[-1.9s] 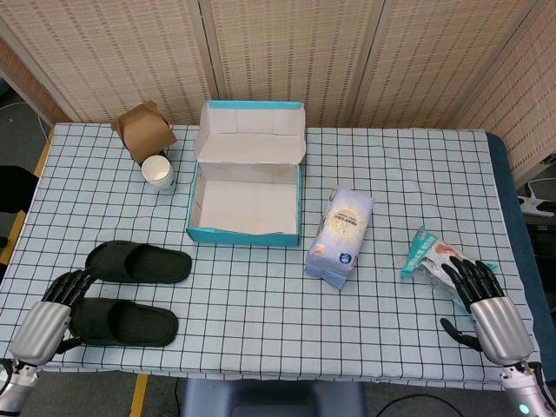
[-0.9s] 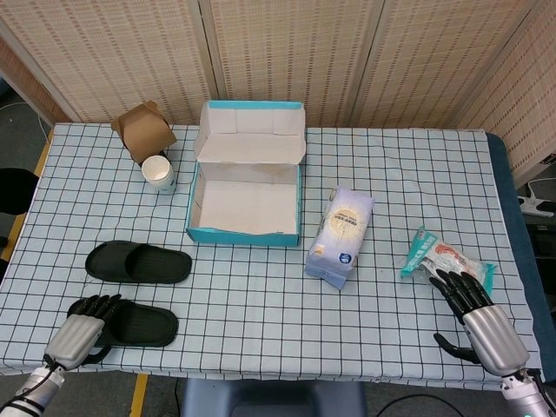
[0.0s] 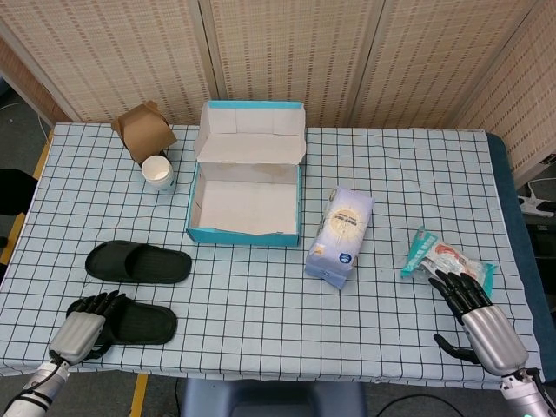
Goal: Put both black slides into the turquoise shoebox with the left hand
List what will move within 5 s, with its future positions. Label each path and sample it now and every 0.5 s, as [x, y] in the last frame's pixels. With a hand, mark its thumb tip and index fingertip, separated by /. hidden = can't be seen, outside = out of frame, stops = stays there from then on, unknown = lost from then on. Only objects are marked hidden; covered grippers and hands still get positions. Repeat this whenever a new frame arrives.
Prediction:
black slide sandal: [122, 321] [122, 321] [119, 319] [127, 301] [194, 271] [258, 229] [284, 199] [280, 191] [268, 193] [259, 189] [243, 189]
left hand: [110, 344]/[125, 295] [111, 344]/[117, 307] [107, 344]/[114, 304] [114, 326]/[125, 283] [173, 295]/[189, 248] [232, 251]/[251, 205] [262, 220]/[277, 178] [263, 210]/[275, 170] [254, 211]/[265, 173] [243, 208]/[256, 169] [229, 207]/[242, 170]
right hand: [434, 335]/[428, 279] [433, 335]/[427, 279] [432, 337]/[425, 281] [431, 338]/[424, 281] [432, 336]/[425, 280] [438, 329]/[432, 273] [444, 325]/[440, 269] [448, 326]/[444, 270] [446, 329]/[440, 273] [444, 332]/[437, 277] [442, 335]/[434, 279]

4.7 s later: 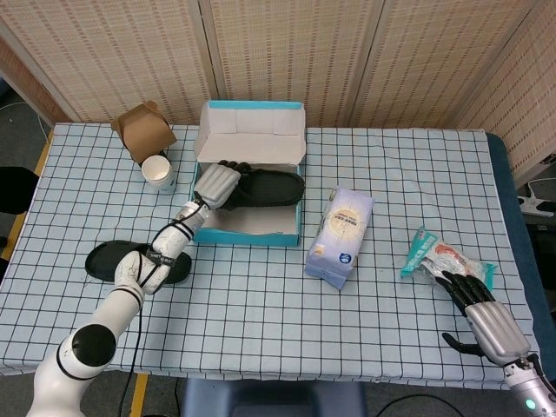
black slide sandal: [254, 188] [236, 190] [237, 205] [244, 209] [251, 206] stops
turquoise shoebox: [247, 175] [235, 175] [235, 180] [242, 184] [250, 182] stops
left hand: [237, 206]/[251, 168] [223, 208]/[235, 172] [229, 222]/[240, 186] [235, 228]/[249, 193] [242, 222]/[263, 178] [231, 241]/[246, 192] [157, 280]/[179, 229] [141, 280]/[158, 238] [131, 283]/[148, 241] [129, 280]/[146, 237] [121, 275]/[136, 232]
right hand: [443, 334]/[435, 278] [440, 335]/[433, 279] [440, 334]/[433, 279] [439, 336]/[431, 281] [439, 339]/[431, 282] [437, 343]/[427, 286] [430, 348]/[418, 292] stops

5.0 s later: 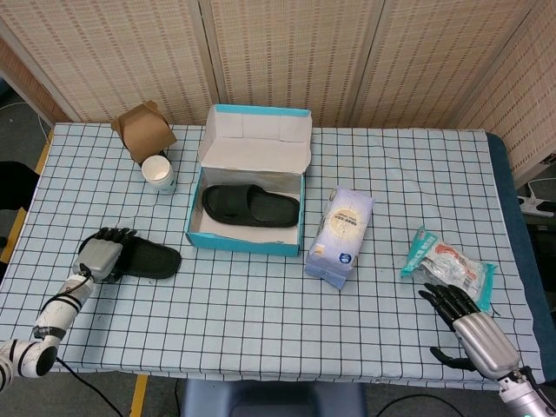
black slide sandal: [129, 256] [132, 255] [121, 252] [117, 246] [151, 235] [222, 222] [250, 218] [247, 221] [241, 228] [232, 228] [241, 230]
left hand: [121, 275]/[136, 232] [123, 273]/[137, 237] [110, 277]/[125, 237] [103, 278]/[117, 234] [132, 272]/[150, 229] [202, 248]/[221, 217] [238, 240]/[258, 214] [238, 240]/[257, 211] [233, 247]/[252, 219] [228, 249]/[247, 222] [235, 244]/[260, 215]

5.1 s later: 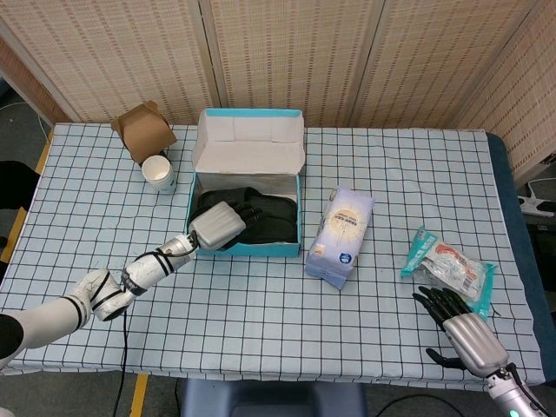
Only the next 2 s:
left hand: [236, 242]/[263, 214] [223, 242]/[254, 202] [214, 247]/[238, 218] [213, 250]/[237, 230] [216, 251]/[240, 230]

